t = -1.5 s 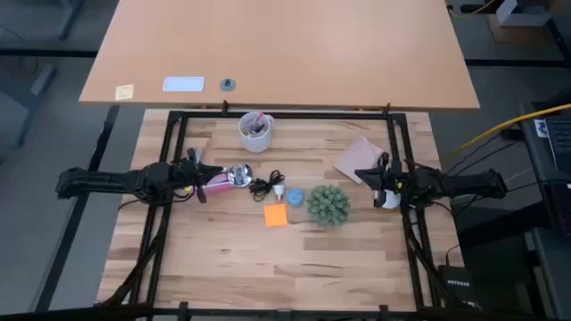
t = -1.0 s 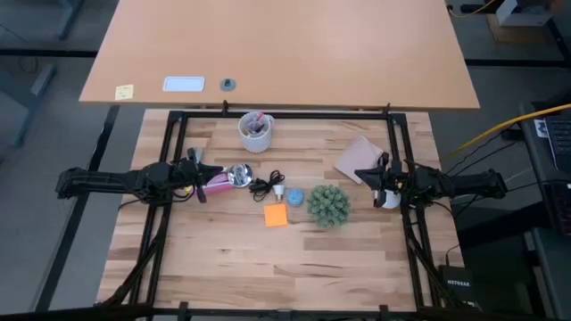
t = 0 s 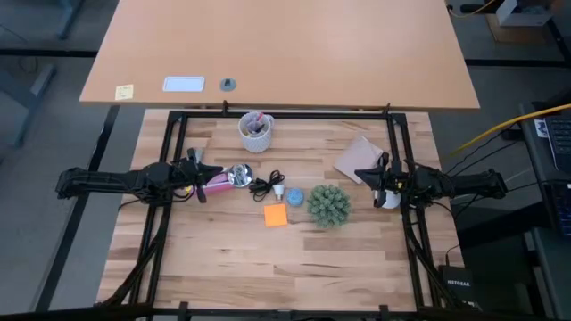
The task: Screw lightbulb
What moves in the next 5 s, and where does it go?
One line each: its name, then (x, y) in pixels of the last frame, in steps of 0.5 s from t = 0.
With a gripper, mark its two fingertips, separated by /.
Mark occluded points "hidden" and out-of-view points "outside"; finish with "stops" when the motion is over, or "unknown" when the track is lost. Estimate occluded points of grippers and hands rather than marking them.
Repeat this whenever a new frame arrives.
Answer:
large white light bulb: (388, 195) (388, 195) (388, 195) (388, 195) (388, 195) (388, 195) (388, 195) (388, 195) (385, 193) (380, 189) (376, 186)
robot's right gripper: (354, 173)/(354, 173) (357, 173)/(357, 173) (360, 170)/(361, 164) (364, 165)/(367, 155) (376, 177)/(381, 167) (378, 189)/(383, 179) (389, 193)/(395, 184) (395, 192)/(400, 183) (395, 204)/(400, 195) (387, 190)/(393, 184) (366, 188)/(371, 182)

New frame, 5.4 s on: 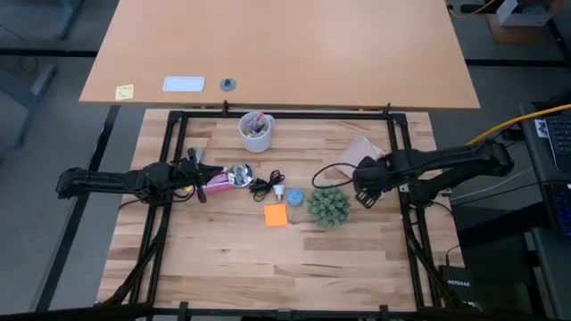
large white light bulb: (376, 186) (376, 186) (376, 186) (376, 186) (376, 186) (374, 185) (364, 180) (351, 173) (322, 160) (292, 163) (273, 173)
robot's right gripper: (371, 188)/(377, 182) (381, 175)/(387, 169) (384, 180)/(391, 175) (381, 179)/(388, 174) (379, 183)/(386, 177) (375, 183)/(381, 179) (365, 184)/(370, 180) (353, 172)/(358, 168) (332, 159)/(337, 155) (306, 163)/(310, 157) (287, 174)/(289, 167)

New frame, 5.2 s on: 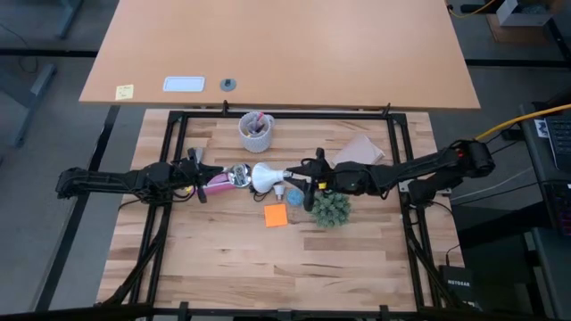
large white light bulb: (267, 177) (261, 174) (259, 170) (255, 152) (240, 145) (228, 143) (232, 141) (240, 130) (244, 119) (241, 117) (237, 114)
robot's left gripper: (223, 168)/(223, 168) (224, 179)/(224, 179) (223, 188)/(221, 191) (231, 179)/(228, 184) (244, 169)/(242, 174) (247, 166)/(246, 171) (249, 174)/(250, 176) (244, 164)/(246, 164) (237, 150)/(237, 146) (241, 139)/(241, 136) (250, 137)/(250, 133)
robot's right gripper: (284, 177)/(286, 170) (280, 175)/(282, 167) (279, 175)/(281, 166) (278, 154)/(280, 146) (252, 150)/(255, 142) (245, 152)/(247, 144) (247, 152)/(248, 145) (255, 140)/(256, 134) (255, 140)/(254, 136) (253, 136)/(252, 133) (252, 133)/(252, 129)

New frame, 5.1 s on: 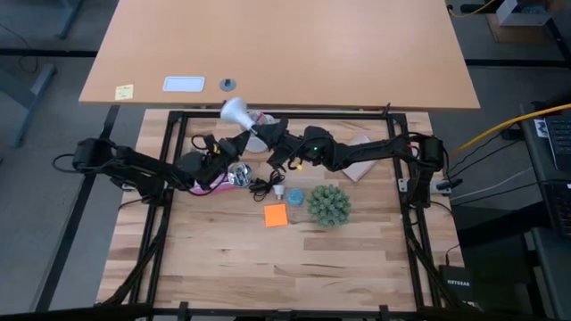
robot's right gripper: (252, 131)/(252, 127) (254, 126)/(255, 122) (255, 124)/(255, 120) (250, 137)/(250, 132) (249, 141)/(249, 136) (249, 143)/(249, 139) (250, 143)/(249, 139) (250, 140)/(250, 136) (252, 135)/(252, 131) (254, 129)/(255, 124) (252, 136)/(252, 131)

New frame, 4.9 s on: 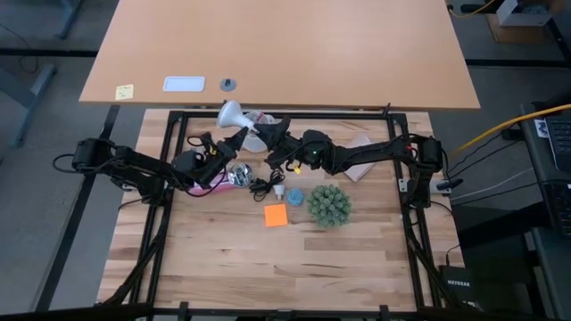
large white light bulb: (233, 117) (242, 113) (243, 114) (244, 116) (243, 117) (242, 118) (239, 119) (237, 121) (233, 123) (226, 120) (218, 117)
robot's left gripper: (246, 128)/(247, 127) (248, 130)/(248, 129) (250, 134)/(250, 134) (244, 136)/(244, 137) (250, 147)/(252, 150) (252, 148)/(254, 147) (248, 136)/(250, 134) (247, 131)/(248, 129) (248, 132)/(249, 130) (248, 131)/(248, 130) (243, 125)/(245, 126)
robot's right gripper: (253, 133)/(253, 128) (252, 137)/(252, 132) (253, 134)/(254, 130) (255, 134)/(255, 130) (255, 135)/(255, 130) (253, 137)/(253, 133) (253, 138)/(252, 134) (249, 144)/(249, 140) (249, 145)/(249, 141) (249, 145)/(249, 140) (253, 136)/(253, 131)

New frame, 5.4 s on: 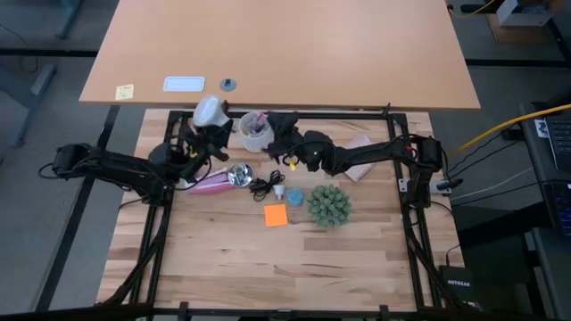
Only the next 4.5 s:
large white light bulb: (212, 114) (210, 126) (218, 146) (229, 155) (234, 159) (235, 161) (231, 158) (228, 155) (220, 151) (207, 147)
robot's left gripper: (228, 116)/(232, 120) (220, 126)/(226, 132) (224, 155)/(229, 160) (235, 162)/(239, 168) (240, 163)/(244, 169) (241, 163)/(245, 170) (235, 157)/(240, 163) (234, 159)/(239, 164) (229, 153)/(234, 158) (216, 152)/(221, 157)
robot's right gripper: (268, 115)/(269, 110) (277, 99)/(282, 92) (254, 134)/(257, 126) (253, 142)/(256, 134) (251, 142)/(254, 135) (248, 152)/(250, 144) stops

